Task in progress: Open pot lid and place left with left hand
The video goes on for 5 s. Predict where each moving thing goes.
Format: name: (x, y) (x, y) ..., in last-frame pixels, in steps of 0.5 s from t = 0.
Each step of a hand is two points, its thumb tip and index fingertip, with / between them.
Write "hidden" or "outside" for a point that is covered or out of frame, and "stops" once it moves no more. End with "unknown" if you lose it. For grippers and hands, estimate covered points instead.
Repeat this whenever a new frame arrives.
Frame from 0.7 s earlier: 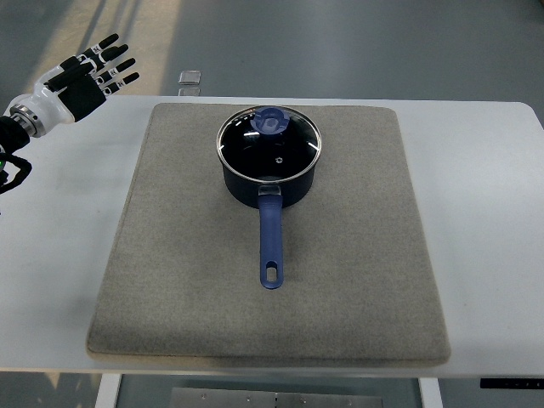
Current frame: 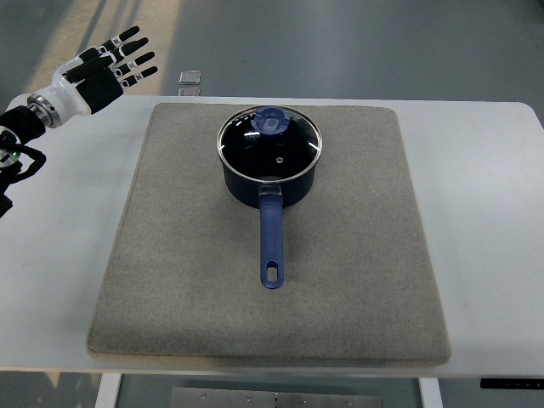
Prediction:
glass pot lid with blue knob: (269, 145) (269, 145) (269, 145) (269, 145) (269, 145) (269, 145) (268, 145) (268, 144) (268, 143) (265, 136) (254, 121)
black and white robot hand: (139, 44)/(138, 28) (179, 61)/(182, 17) (204, 108)/(229, 47) (214, 134)/(259, 77) (224, 132)/(270, 87) (236, 134)/(277, 98) (248, 135)/(284, 109) (253, 134)/(287, 113) (253, 132)/(287, 111) (248, 126)/(282, 104) (235, 112)/(270, 88)

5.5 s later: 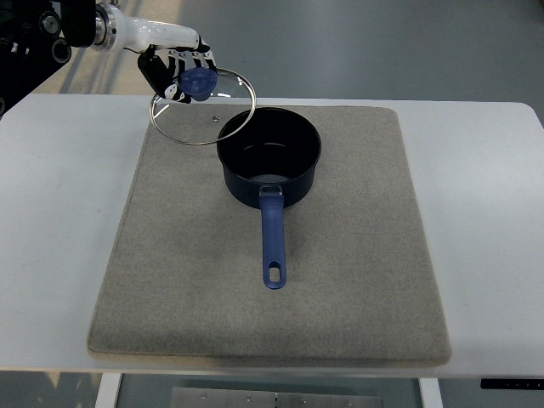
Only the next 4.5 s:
glass pot lid with blue knob: (203, 106) (191, 126) (179, 145) (169, 162) (170, 165) stops
black and white robot hand: (188, 100)/(215, 74) (176, 121)/(201, 94) (164, 142)/(187, 114) (155, 152)/(173, 122) (161, 116)/(164, 76) (166, 79)/(154, 30) (150, 67)/(147, 32) (131, 56)/(136, 37) (124, 48)/(132, 36) (122, 48)/(129, 36)

